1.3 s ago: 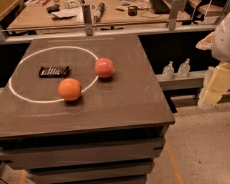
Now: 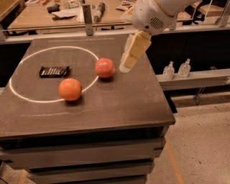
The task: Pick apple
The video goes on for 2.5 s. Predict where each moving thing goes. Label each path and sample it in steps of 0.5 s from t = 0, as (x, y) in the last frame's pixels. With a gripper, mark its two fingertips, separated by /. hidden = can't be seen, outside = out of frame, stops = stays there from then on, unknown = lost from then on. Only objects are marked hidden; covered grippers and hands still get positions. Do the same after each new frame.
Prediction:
red apple: (105, 68) (105, 68) (105, 68) (105, 68) (103, 73) (108, 71)
robot gripper: (124, 70)/(122, 18) (114, 76)/(114, 29) (104, 82)/(106, 40) (96, 87)/(100, 50) (96, 87)/(99, 62) (102, 83)/(104, 61)

